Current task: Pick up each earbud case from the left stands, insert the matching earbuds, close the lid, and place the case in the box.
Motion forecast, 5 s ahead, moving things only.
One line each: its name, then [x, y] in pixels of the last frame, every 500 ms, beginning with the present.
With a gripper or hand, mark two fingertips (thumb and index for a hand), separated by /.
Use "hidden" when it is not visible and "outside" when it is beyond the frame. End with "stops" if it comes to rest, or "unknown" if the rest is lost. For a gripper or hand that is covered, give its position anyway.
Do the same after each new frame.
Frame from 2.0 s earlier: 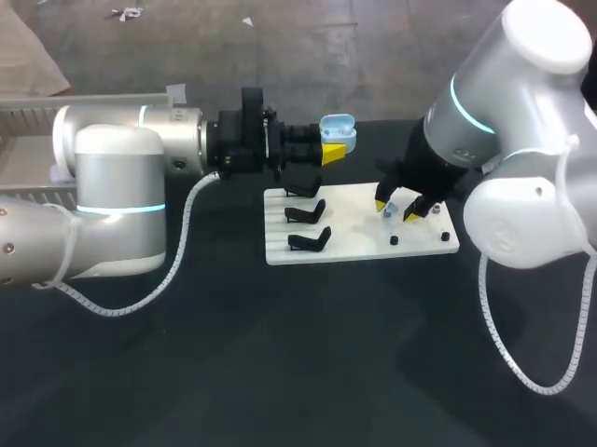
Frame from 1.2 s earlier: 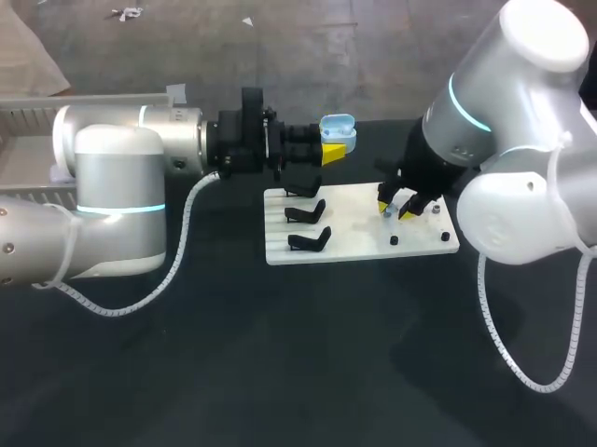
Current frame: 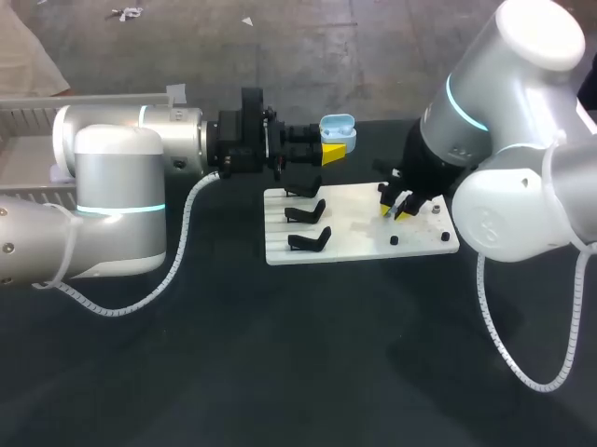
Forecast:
light blue earbud: [393, 211] [400, 203] [404, 191] [391, 165] [360, 136] [343, 123] [340, 122] [338, 126] stops
human hand on the left: outside outside outside outside outside outside outside outside outside [274, 5]/[271, 15] [270, 16]/[267, 28]
robot's right gripper: [387, 214]/[395, 217] [388, 206]/[398, 209] [400, 195]/[410, 196] [387, 170]/[398, 169] [353, 137]/[364, 135] [335, 120]/[346, 117] [335, 121]/[345, 119] [332, 122]/[343, 120] [333, 130]/[343, 127] stops

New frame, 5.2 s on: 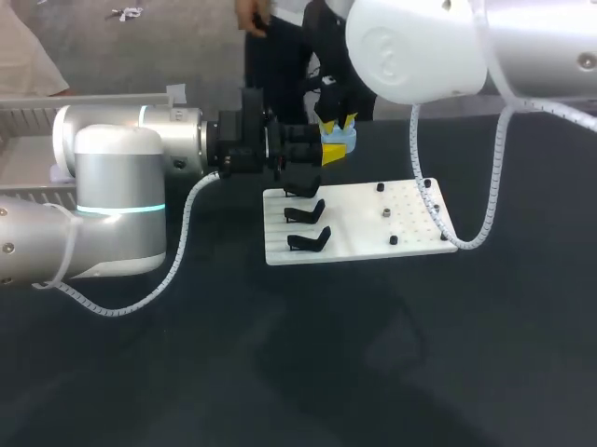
human hand on the left: [267, 23]/[264, 36] [250, 43]/[247, 57] [232, 63]/[229, 78] [226, 57]/[221, 70] [238, 55]/[234, 69] stops
robot's right gripper: [331, 129]/[341, 126] [329, 130]/[339, 127] [330, 131]/[339, 127] [329, 133]/[338, 129] [329, 135]/[338, 132] [328, 134]/[338, 130] [324, 132]/[340, 126] [324, 108]/[344, 101] [338, 110]/[356, 106] [337, 116]/[356, 112] [339, 111]/[361, 108]

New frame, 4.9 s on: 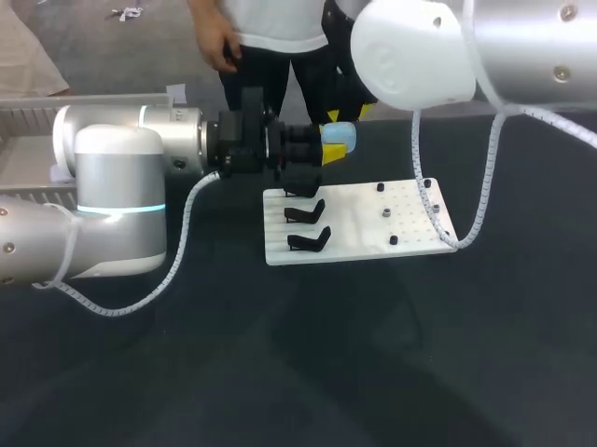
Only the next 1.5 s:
light blue earbud case: [339, 138] [276, 112] [171, 102] [104, 120]
robot's left gripper: [342, 139]/[344, 149] [281, 106]/[284, 117] [162, 99]/[168, 109] [105, 130]/[112, 138]
robot's right gripper: [337, 117]/[357, 114] [360, 107]/[405, 106] [337, 128]/[394, 129] [330, 140]/[387, 144]

